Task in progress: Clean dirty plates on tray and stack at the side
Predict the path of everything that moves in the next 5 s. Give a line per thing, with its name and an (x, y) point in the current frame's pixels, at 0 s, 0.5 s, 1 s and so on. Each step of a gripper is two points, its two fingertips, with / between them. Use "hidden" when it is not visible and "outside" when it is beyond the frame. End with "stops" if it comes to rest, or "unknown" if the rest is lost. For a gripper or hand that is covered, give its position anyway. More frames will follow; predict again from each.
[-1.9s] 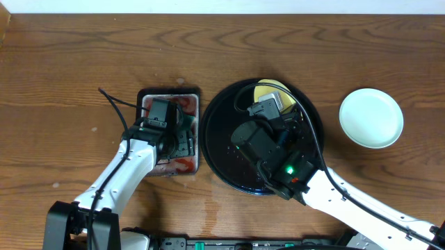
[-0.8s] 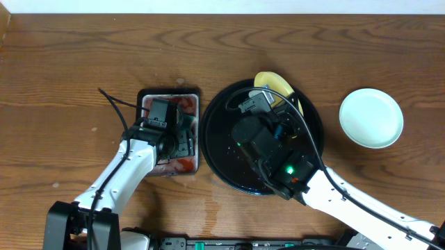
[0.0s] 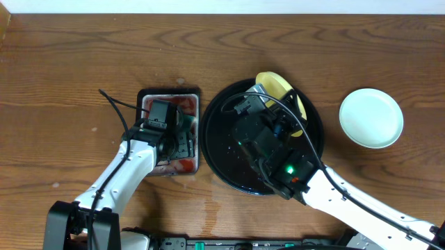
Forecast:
yellow plate: (280, 104) (301, 108) (351, 109) (364, 116) (372, 119) stops
robot's left gripper: (173, 144)/(197, 142) (173, 144)/(197, 142) (173, 144)/(197, 142) (173, 144)/(197, 142) (173, 144)/(197, 142) (171, 151)/(195, 149) (156, 150)/(181, 146) (144, 153)/(172, 151) (137, 160)/(167, 161) stops
robot's right gripper: (293, 91)/(293, 91) (334, 105)/(334, 105) (379, 126)/(379, 126) (395, 145)/(395, 145) (392, 132)/(398, 146) (337, 117)/(361, 133) (309, 126)/(342, 129) (316, 138)/(354, 137) (322, 151)/(361, 149) (322, 153)/(361, 151) (336, 142)/(377, 141)

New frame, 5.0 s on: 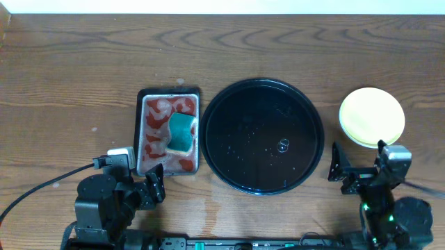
robot's left gripper: (137, 160)/(167, 161) (137, 161)/(167, 161) (137, 161)/(167, 161) (137, 161)/(167, 161) (137, 161)/(167, 161) (134, 163)/(164, 163) (135, 145)/(163, 146) (133, 133)/(163, 137) (136, 136)/(166, 141) stops
robot's right gripper: (336, 142)/(377, 141) (336, 134)/(376, 132) (325, 143)/(363, 142) stops

